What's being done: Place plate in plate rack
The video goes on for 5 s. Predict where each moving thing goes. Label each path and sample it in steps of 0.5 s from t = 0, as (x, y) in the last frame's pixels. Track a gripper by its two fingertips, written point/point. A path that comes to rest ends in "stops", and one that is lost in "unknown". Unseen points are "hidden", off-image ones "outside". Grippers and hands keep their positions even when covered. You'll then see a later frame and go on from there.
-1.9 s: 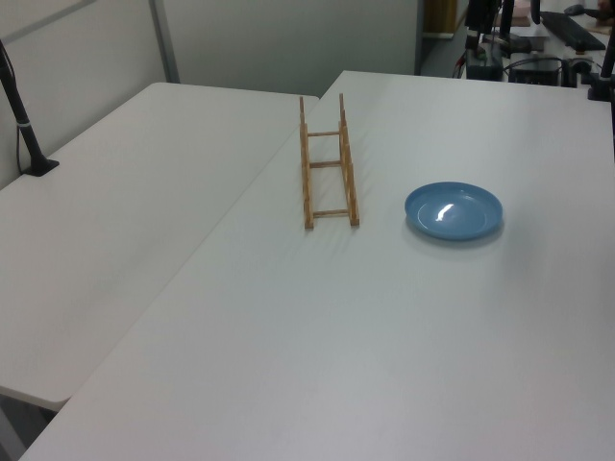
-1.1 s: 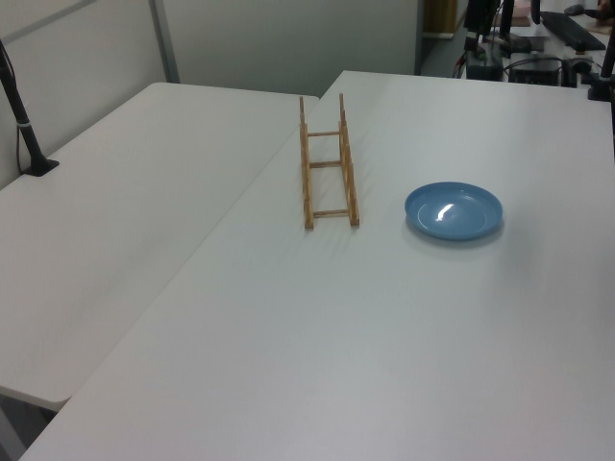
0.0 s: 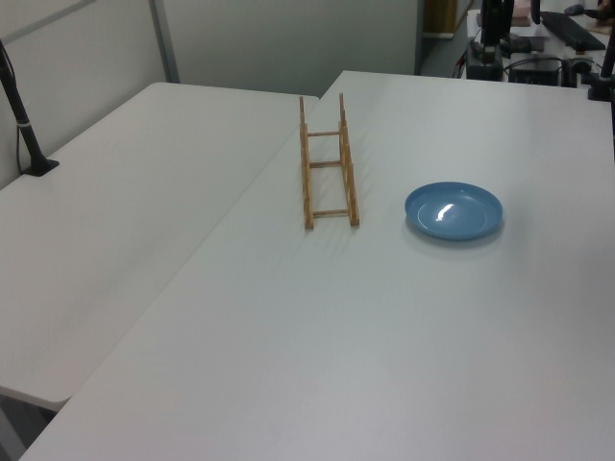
blue plate: (454, 211) (454, 211) (454, 211) (454, 211) (454, 211) (454, 211) (430, 210) (425, 210) (413, 200) (403, 167) (377, 113)
gripper: (486, 43)/(487, 62) (473, 82)/(473, 102) (458, 126)/(455, 147) (445, 149)/(440, 171) (440, 168)/(435, 193) (439, 175)/(433, 197) (435, 187)/(433, 192) (431, 186)/(430, 189) (421, 165)/(421, 167) (414, 134)/(413, 135) (396, 78)/(395, 80)

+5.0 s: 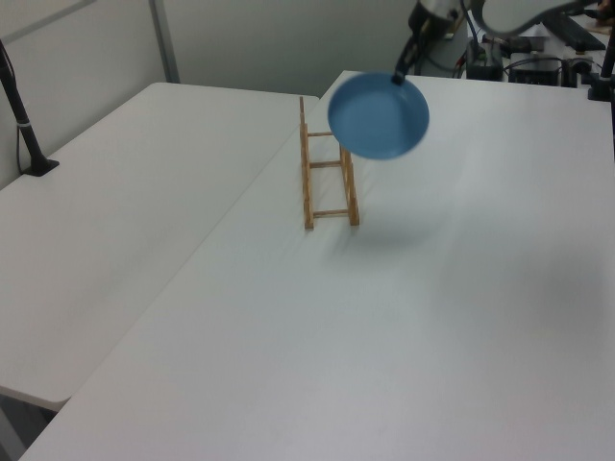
blue plate: (379, 116) (353, 66) (354, 41) (354, 24) (348, 35) (342, 53) (336, 51) (328, 53) (319, 69) (319, 86) (321, 95)
gripper: (397, 81)/(396, 83) (381, 37)/(380, 38) (381, 0)/(380, 1) outside outside (377, 25)/(375, 26) (374, 32)/(373, 34) (365, 31)/(363, 32) (356, 48)/(354, 49) (354, 65)/(352, 67) (364, 55)/(341, 70)

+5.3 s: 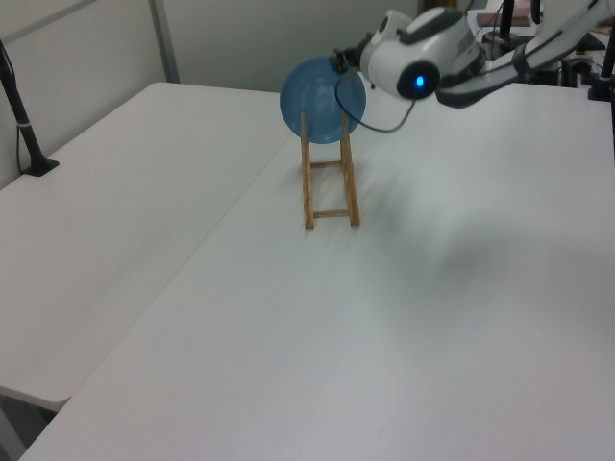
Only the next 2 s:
gripper: (367, 38)/(338, 52) (379, 30)/(339, 34) (429, 52)/(386, 57) (470, 49)/(429, 56) (464, 44)/(439, 58)

